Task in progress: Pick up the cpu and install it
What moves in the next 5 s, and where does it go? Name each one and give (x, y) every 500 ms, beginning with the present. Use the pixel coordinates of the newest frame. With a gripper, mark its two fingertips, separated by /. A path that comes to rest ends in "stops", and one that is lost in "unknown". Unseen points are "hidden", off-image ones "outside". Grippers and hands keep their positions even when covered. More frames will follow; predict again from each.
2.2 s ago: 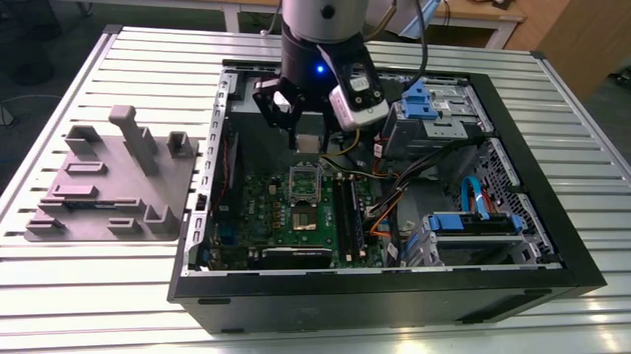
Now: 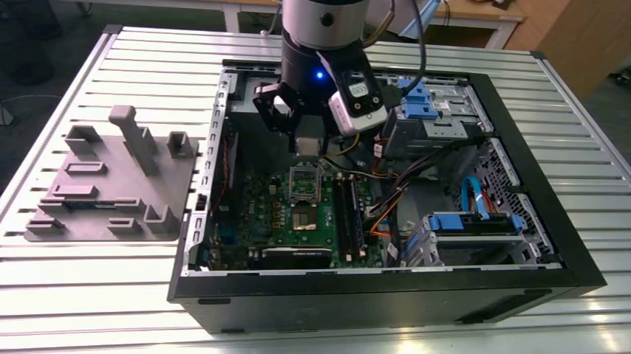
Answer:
square silver CPU: (308, 147) (307, 151) (307, 156) (307, 160) (307, 163) (307, 166) (307, 168) (307, 170) (307, 171) stops
gripper: (324, 152)/(297, 152) (324, 157)/(297, 156) (324, 161)/(297, 161) (323, 165)/(297, 164) (323, 167)/(297, 167) (323, 170)/(297, 170) (323, 173)/(297, 173) stops

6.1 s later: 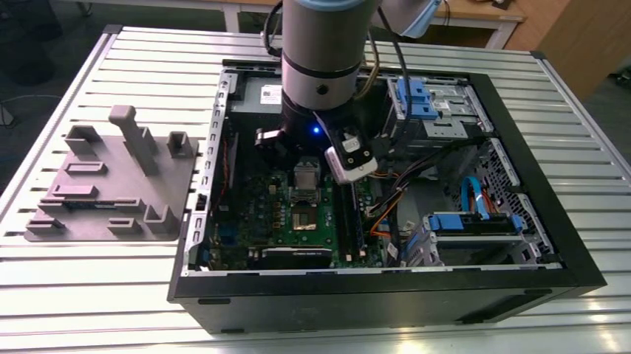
square silver CPU: (306, 180) (305, 183) (305, 185) (305, 186) (305, 186) (305, 187) (305, 189) (305, 193) (305, 196) stops
gripper: (322, 185)/(297, 185) (322, 188)/(297, 188) (321, 190)/(296, 190) (321, 191)/(296, 191) (321, 191)/(296, 191) (321, 191)/(297, 191) (321, 194)/(297, 194) (321, 200)/(297, 200) stops

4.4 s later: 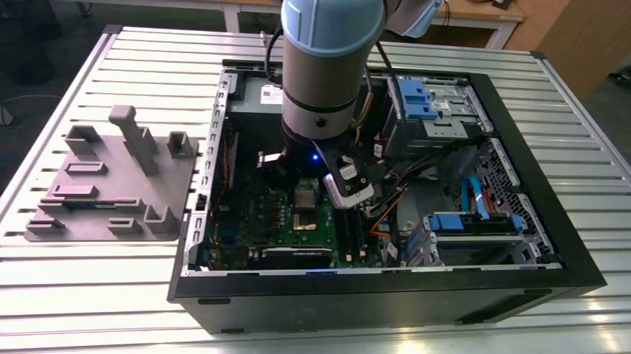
square silver CPU: (305, 199) (305, 199) (305, 199) (305, 204) (305, 208) (305, 212) stops
gripper: (322, 203)/(297, 203) (322, 203)/(297, 203) (322, 204)/(297, 204) (322, 208)/(298, 208) (322, 213)/(298, 213) (322, 216)/(298, 217) (321, 219)/(297, 220) stops

